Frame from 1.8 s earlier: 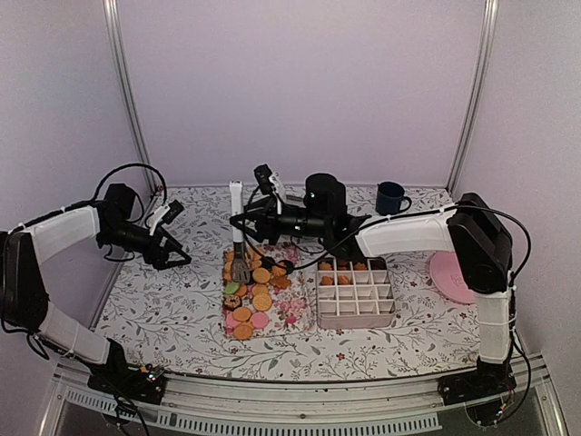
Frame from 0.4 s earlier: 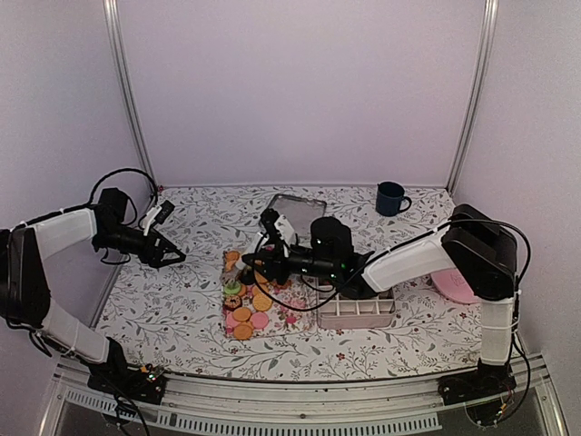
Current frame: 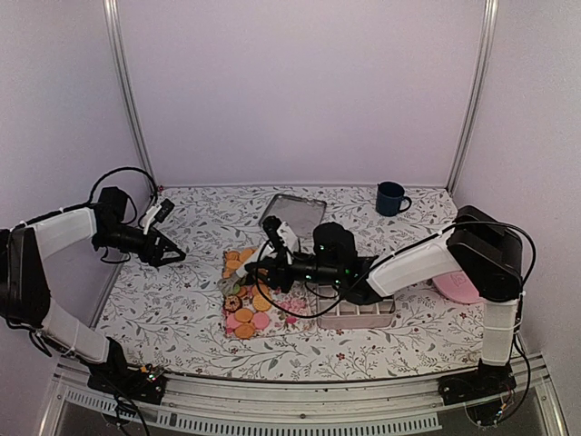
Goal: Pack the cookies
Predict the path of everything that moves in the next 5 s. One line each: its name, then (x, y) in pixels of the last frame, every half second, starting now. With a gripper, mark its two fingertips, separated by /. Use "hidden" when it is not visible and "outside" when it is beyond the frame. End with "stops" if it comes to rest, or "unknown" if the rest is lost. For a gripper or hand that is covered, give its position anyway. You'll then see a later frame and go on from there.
white-handled metal tongs: (251, 263) (248, 249) (249, 234) (327, 220) (364, 246) (374, 252) (374, 256) (372, 259) (361, 257) stops
green round cookie: (232, 288) (229, 276) (230, 264) (306, 244) (349, 269) (361, 277) stops
robot's right gripper: (245, 269)/(253, 258) (243, 263)/(250, 254) (240, 236)/(247, 227) (323, 216)/(332, 208) (368, 241)/(377, 234) (374, 245)/(384, 239) (373, 248)/(386, 238) (374, 243)/(386, 236) (377, 240)/(388, 233) (367, 239)/(376, 231) (352, 239)/(359, 232)

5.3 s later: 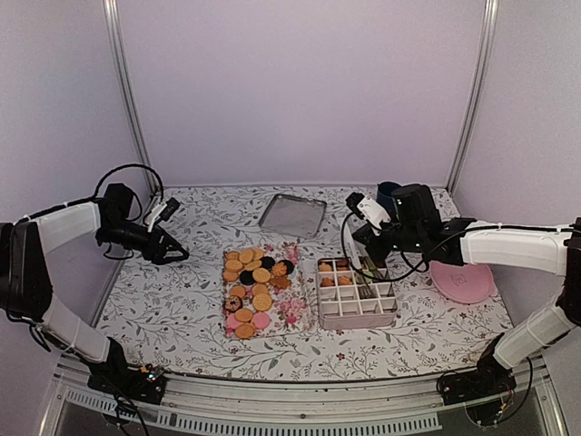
white-handled metal tongs: (357, 256) (370, 261) (376, 261) (387, 248) (326, 227) (270, 211) (241, 205) (237, 210) (239, 218) (240, 226) (240, 229)
robot's left gripper: (181, 247)/(188, 256) (183, 246)/(191, 255) (185, 246)/(192, 256) (186, 245)/(194, 255) (191, 242)/(197, 252) (209, 245)/(206, 255) (214, 246)/(211, 251) (216, 249)/(215, 249) (214, 258)/(214, 258) stops
robot's right gripper: (355, 235)/(355, 235) (370, 237)/(370, 237) (382, 239)/(382, 239) (397, 226)/(397, 226) (347, 197)/(347, 197) (269, 176)/(269, 176) (253, 180)/(253, 180) (245, 189)/(255, 182) (295, 205)/(317, 194) (382, 258)/(403, 258) (398, 288)/(414, 289)

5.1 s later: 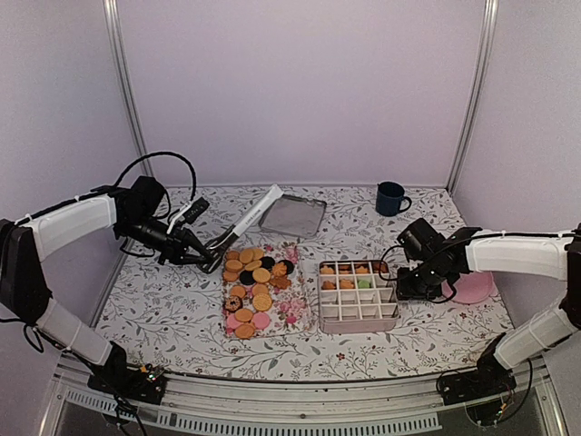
white-handled metal tongs: (240, 230) (240, 231) (241, 227) (243, 218) (244, 211) (246, 216) (248, 220) (248, 222) (248, 221) (249, 223) (242, 239)
green round cookie: (364, 283) (346, 286) (337, 288) stops
cookie tin with white dividers: (357, 296) (337, 298) (328, 299) stops
floral cookie tray: (265, 290) (255, 287) (250, 285) stops
orange round cookie: (243, 315) (230, 309) (224, 306) stops
orange round cookie: (244, 331) (228, 324) (220, 322) stops
robot's left gripper: (212, 260)/(212, 260) (211, 261)/(211, 261) (212, 255)/(212, 255) (216, 243)/(216, 243) (219, 248)/(219, 248) (220, 252)/(220, 252) (219, 255)/(219, 255) (219, 256)/(219, 256) (219, 252)/(218, 258) (207, 237)/(210, 254) (171, 236)/(182, 249)
robot's right gripper: (396, 295)/(411, 296) (372, 301)/(385, 301) (350, 240)/(375, 242) (292, 198)/(305, 189) (264, 199)/(265, 187) (256, 207)/(256, 199) (255, 210)/(254, 206) (253, 211)/(254, 208) (244, 217)/(246, 214) (246, 216)/(251, 211) (233, 232)/(238, 226)

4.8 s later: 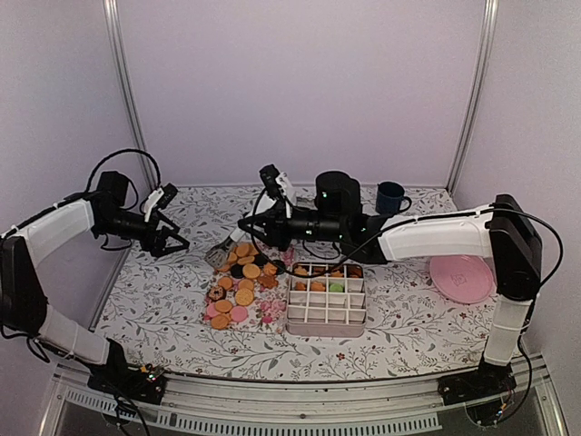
white-handled metal tongs: (245, 228) (238, 253) (232, 278) (232, 281) (233, 283) (239, 276) (243, 270) (245, 267) (245, 266) (244, 268) (241, 272)
robot's right gripper: (239, 225)/(244, 219) (226, 250)/(231, 243) (223, 276)/(228, 268) (223, 281)/(229, 273) (227, 282)/(233, 273) (230, 275)/(235, 268) (234, 265)/(239, 259) (236, 259)/(241, 253) (232, 256)/(239, 248) (230, 262)/(239, 252) (229, 263)/(237, 252)

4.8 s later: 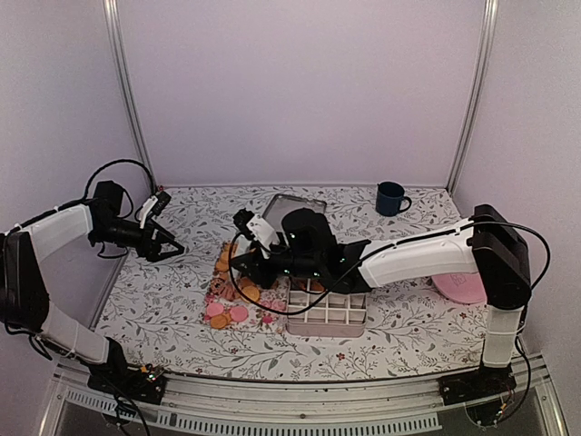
white-handled metal tongs: (243, 269) (235, 279) (227, 289) (219, 290) (207, 287) (204, 294) (205, 292) (207, 289) (222, 271) (232, 260) (294, 228)
orange round cookie: (224, 317) (224, 317) (224, 317) (224, 317) (222, 317) (222, 317) (223, 319) (225, 319) (237, 302) (244, 295) (292, 272)
orange round cookie: (218, 322) (218, 322) (218, 322) (218, 322) (217, 321) (214, 320) (207, 317) (206, 316) (210, 313) stops
robot's right gripper: (231, 262)/(239, 252) (218, 275)/(225, 264) (216, 281)/(223, 268) (211, 283)/(219, 269) (196, 279)/(203, 264) (194, 284)/(200, 269) (195, 281)/(200, 271) (196, 278)/(201, 269) (211, 259)/(216, 251) (223, 247)/(229, 240) (287, 211)/(293, 206)

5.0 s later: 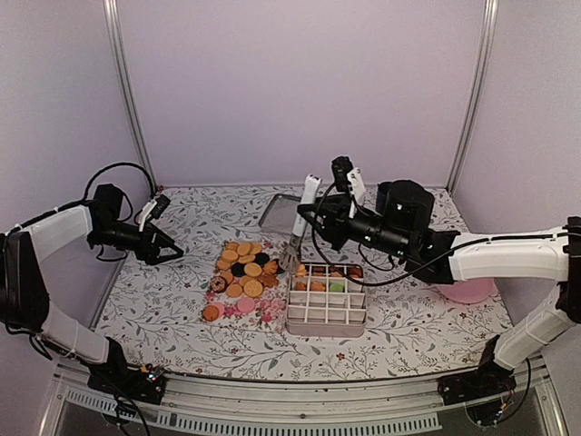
white-handled metal tongs: (300, 225) (345, 237) (355, 244) (356, 244) (349, 236) (283, 239) (216, 262) (204, 273) (202, 281) (206, 280) (214, 270)
orange round cookie: (297, 270) (344, 281) (356, 285) (355, 289) (355, 290) (355, 290) (355, 290) (355, 290) (355, 290) hidden (355, 290)
orange round cookie: (211, 312) (211, 312) (211, 312) (211, 312) (211, 312) (211, 312) (211, 312) (210, 312) (210, 312) (214, 308) (221, 298)
robot's right gripper: (298, 209)/(304, 204) (345, 220)/(351, 215) (354, 226)/(360, 222) (354, 226)/(363, 221) (352, 226)/(361, 219) (270, 220)/(278, 211) (202, 249)/(208, 239) (199, 261)/(204, 251) (193, 269)/(198, 257) (197, 267)/(202, 259) (204, 254)/(209, 246)

